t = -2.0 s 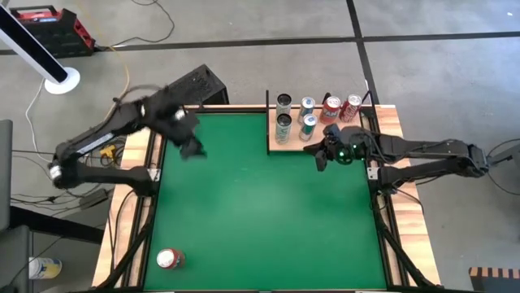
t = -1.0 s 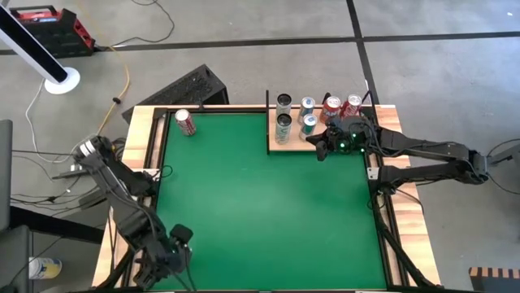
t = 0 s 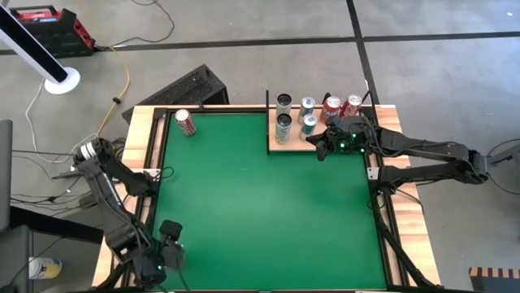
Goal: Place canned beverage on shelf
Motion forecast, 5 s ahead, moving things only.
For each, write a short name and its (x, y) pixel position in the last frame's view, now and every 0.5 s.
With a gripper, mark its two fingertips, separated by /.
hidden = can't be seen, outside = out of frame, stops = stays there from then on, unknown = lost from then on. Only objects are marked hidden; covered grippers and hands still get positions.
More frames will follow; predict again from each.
orange Fanta can: (171, 259) (171, 259) (171, 260) (184, 245) (236, 186) (274, 169) (280, 172) (279, 176) stops
robot's left gripper: (177, 249)/(165, 273) (176, 248)/(167, 272) (175, 249)/(165, 272) (184, 240)/(176, 257) (231, 172)/(230, 187) (275, 155)/(274, 169) (280, 161)/(277, 175) (276, 171)/(273, 184) (279, 166)/(276, 185) (257, 139)/(256, 161) (223, 115)/(231, 134)
robot's right gripper: (306, 139)/(306, 138) (306, 138)/(306, 138) (305, 139)/(305, 139) (305, 142)/(305, 141) (304, 154)/(304, 154) (309, 174)/(309, 174) (315, 176)/(315, 176) (319, 177)/(319, 177) (320, 183)/(321, 182) (310, 181)/(310, 180) (282, 176)/(283, 169)

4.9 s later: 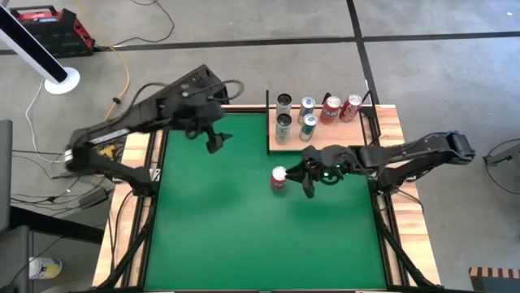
orange Fanta can: (279, 179) (279, 179) (278, 179) (281, 179) (301, 168) (327, 146) (329, 133) (328, 130) stops
robot's left gripper: (226, 114)/(233, 134) (215, 122)/(223, 138) (215, 123)/(224, 139) (215, 123)/(224, 139) (215, 122)/(224, 138) (214, 120)/(222, 137) stops
robot's right gripper: (285, 176)/(286, 172) (278, 180)/(282, 164) (277, 184)/(281, 167) (276, 183)/(279, 169) (303, 174)/(308, 161) (329, 144)/(339, 134) (329, 129)/(338, 120) (326, 127)/(334, 118) (329, 128)/(337, 119) stops

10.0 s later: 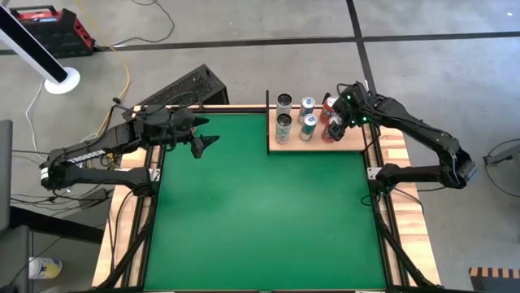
dark red soda can: hidden (185, 122) (185, 122) (185, 122) (185, 122) (189, 125) (202, 133) (234, 156) (268, 176) (288, 186) (291, 188)
robot's left gripper: (210, 120)/(220, 136) (207, 116)/(218, 130) (189, 107)/(205, 112) (177, 105)/(194, 111) (176, 117)/(192, 122) (180, 121)/(194, 125) (196, 129)/(207, 134) (227, 154)/(235, 163) (262, 165)/(267, 179) (289, 174)/(293, 188) (285, 178)/(290, 193)
robot's right gripper: (328, 127)/(338, 116) (322, 110)/(333, 99) (307, 134)/(313, 121) (306, 141)/(311, 127) (305, 143)/(310, 129) (305, 143)/(311, 129) (304, 151)/(308, 137) (300, 147)/(305, 133) (311, 166)/(315, 150) (334, 172)/(337, 155) (337, 168)/(341, 150)

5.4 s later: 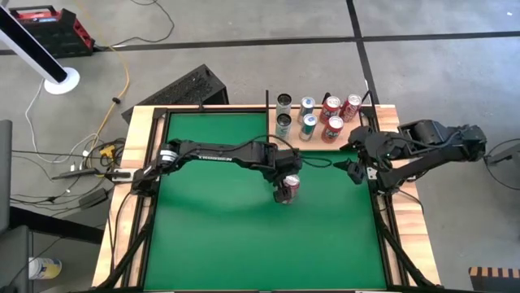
dark red soda can: (290, 189) (284, 194) (282, 195) (282, 195) (283, 196) (283, 196) (282, 183) (280, 181) (281, 182) (285, 182) (292, 180)
robot's left gripper: (283, 174)/(288, 193) (250, 147)/(253, 170) (217, 142)/(225, 161) (213, 147)/(220, 165) (217, 148)/(224, 166) (218, 148)/(225, 164) stops
robot's right gripper: (333, 166)/(340, 151) (304, 180)/(313, 166) (281, 187)/(294, 175) (275, 185)/(289, 177) (272, 192)/(286, 184) (278, 196)/(286, 181) (282, 195)/(283, 177) (279, 178)/(287, 165) (277, 183)/(287, 171) (278, 182)/(287, 171) (292, 179)/(299, 168)

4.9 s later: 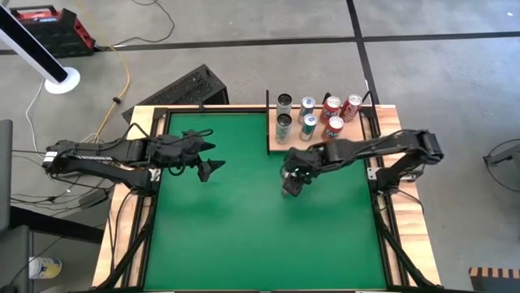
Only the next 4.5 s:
dark red soda can: (288, 183) (309, 167) (330, 152) (352, 136) stops
robot's right gripper: (287, 180)/(294, 170) (318, 167)/(324, 155) (345, 151)/(350, 138) (352, 138)/(357, 125) (353, 134)/(358, 122) (349, 131)/(353, 120) (350, 131)/(355, 120) (352, 134)/(356, 121) (353, 130)/(359, 118) (353, 140)/(353, 140)

